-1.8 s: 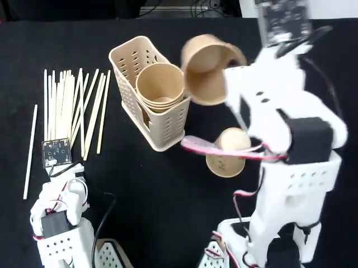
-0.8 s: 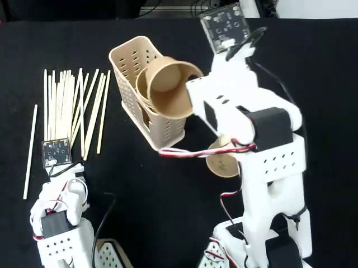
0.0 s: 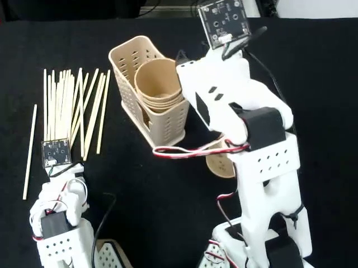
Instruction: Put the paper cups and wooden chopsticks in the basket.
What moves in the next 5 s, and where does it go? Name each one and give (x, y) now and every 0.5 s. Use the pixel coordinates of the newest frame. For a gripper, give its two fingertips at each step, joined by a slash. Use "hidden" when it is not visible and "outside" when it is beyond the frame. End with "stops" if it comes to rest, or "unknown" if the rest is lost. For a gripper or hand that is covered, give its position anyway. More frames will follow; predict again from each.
brown paper cup: (228, 152) (228, 152) (229, 149) (230, 146) (229, 148) (232, 147) (244, 136) (246, 138) (248, 140) (276, 140) (297, 140)
right gripper: (181, 52)/(202, 45) (202, 120)/(221, 109) (223, 141)/(240, 126) (237, 150)/(256, 131) (242, 146)/(264, 124) (243, 149)/(265, 127) (241, 152)/(263, 130) (239, 152)/(262, 131) (238, 152)/(262, 133) (259, 153)/(286, 132) (274, 151)/(305, 130)

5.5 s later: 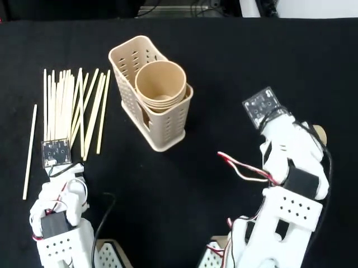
brown paper cup: (161, 88) (161, 88) (161, 88) (161, 88) (161, 88) (161, 88) (161, 88) (161, 88) (165, 86) (178, 85) (197, 89)
brown paper cup: (299, 142) (297, 139) (293, 126) (267, 105) (207, 91) (169, 81) (163, 82) (159, 84) (164, 83) (178, 82) (197, 87)
stack of paper cups: (161, 91) (161, 91) (161, 91) (161, 91) (161, 91) (161, 91) (161, 91) (161, 91) (165, 90) (178, 89) (195, 92)
beige plastic basket: (150, 94) (150, 94) (150, 94) (150, 94) (150, 94) (150, 94) (150, 94) (150, 94) (154, 91) (163, 87) (176, 91)
right gripper: (273, 146)/(305, 127) (281, 143)/(306, 131) (295, 130)/(308, 125) (280, 106)/(290, 104) (224, 81)/(234, 79) (188, 67)/(198, 65) (183, 66)/(196, 64) (179, 69)/(195, 67) (180, 75)/(195, 71) (191, 77)/(203, 71) (204, 82)/(219, 73)

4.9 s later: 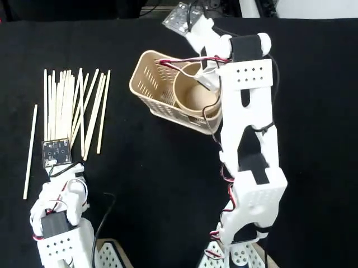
brown paper cup: (197, 90) (193, 83) (189, 76) stops
brown paper cup: (197, 88) (193, 80) (189, 72) stops
stack of paper cups: (196, 93) (192, 87) (188, 82) stops
beige plastic basket: (177, 92) (172, 91) (167, 90) stops
wooden chopstick: (82, 113) (82, 113) (82, 113) (82, 113) (82, 113) (82, 113) (82, 113) (82, 113) (81, 113) (79, 114) (66, 111)
wooden chopstick: (70, 117) (70, 117) (70, 117) (70, 117) (70, 117) (70, 117) (70, 117) (70, 117) (69, 117) (68, 116) (62, 113)
wooden chopstick: (66, 114) (66, 114) (66, 114) (66, 114) (66, 114) (66, 114) (66, 114) (66, 114) (66, 114) (65, 114) (58, 113)
wooden chopstick: (77, 113) (77, 113) (77, 113) (77, 113) (77, 113) (77, 113) (77, 113) (77, 113) (75, 113) (70, 113) (60, 112)
left gripper: (60, 167)/(66, 167) (60, 167)/(66, 167) (60, 167)/(66, 167) (60, 167)/(66, 167) (60, 167)/(66, 167) (64, 166)/(70, 166) (53, 149)/(61, 148) (37, 116)/(56, 114) (47, 106)/(71, 104) (51, 107)/(73, 106) (57, 102)/(64, 101)
right gripper: (205, 84)/(219, 75) (199, 75)/(217, 66) (193, 67)/(215, 56) (219, 79)/(238, 70) (250, 113)/(262, 111) (243, 125)/(254, 125) (239, 132)/(249, 133) (239, 132)/(249, 133) (239, 132)/(249, 133) (239, 132)/(249, 133) (230, 138)/(241, 140)

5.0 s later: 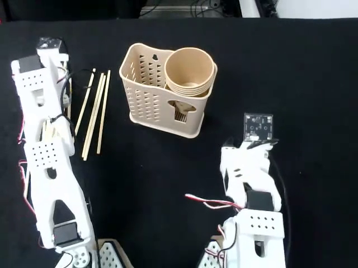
wooden chopstick: (66, 111) (57, 97) (58, 87) (77, 72) (70, 47) (84, 41) (111, 40) (135, 48) (142, 71) stops
wooden chopstick: (62, 113) (54, 98) (56, 88) (72, 74) (67, 50) (83, 44) (111, 43) (134, 51) (141, 75) stops
wooden chopstick: (58, 113) (54, 106) (56, 105) (75, 112) (82, 153) (86, 184) (91, 187) stops
wooden chopstick: (60, 112) (56, 104) (60, 103) (83, 104) (114, 107) (125, 112) stops
left gripper: (57, 102)/(64, 101) (52, 77)/(58, 76) (51, 57)/(58, 56) (65, 42)/(72, 41) (60, 24)/(68, 23) (73, 20)/(81, 19) (103, 25)/(111, 24) (127, 39)/(138, 38) (106, 61)/(127, 58) (63, 77)/(89, 72) (75, 96)/(101, 95)
right gripper: (230, 138)/(241, 140) (225, 152)/(235, 152) stops

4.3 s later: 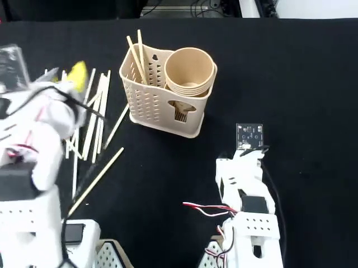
wooden chopstick: (95, 117) (95, 117) (95, 117) (90, 114) (84, 109) (78, 101) (73, 86) (59, 67) (43, 61) (53, 74) (81, 60)
wooden chopstick: (104, 112) (104, 112) (104, 112) (98, 110) (89, 108) (83, 103) (85, 109) (99, 132) (108, 133) stops
left gripper: (58, 68)/(83, 61) (70, 87)/(95, 84) (81, 107)/(107, 107) (83, 104)/(104, 105) (82, 94)/(94, 94) (79, 80)/(85, 80) (69, 59)/(76, 59) (50, 38)/(59, 37) (32, 39)/(43, 37) (47, 67)/(57, 65) (72, 49)/(81, 47)

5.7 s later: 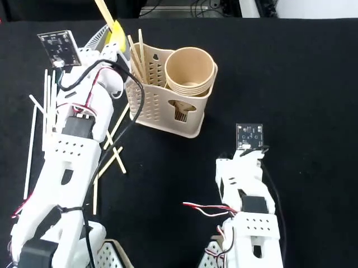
wooden chopstick: (122, 40) (130, 51) (138, 62) (145, 73) stops
wooden chopstick: (61, 114) (61, 114) (61, 114) (61, 114) (60, 113) (59, 112) (56, 108) (59, 92) (71, 73) (87, 56) (105, 38)
left gripper: (109, 23)/(116, 21) (87, 53)/(100, 51) (65, 83)/(84, 82) (42, 113)/(67, 113) (49, 109)/(67, 109) (55, 104)/(65, 104) (54, 95)/(60, 94) (56, 73)/(61, 73) (65, 47)/(71, 46) (77, 32)/(84, 30) (90, 21)/(98, 17)

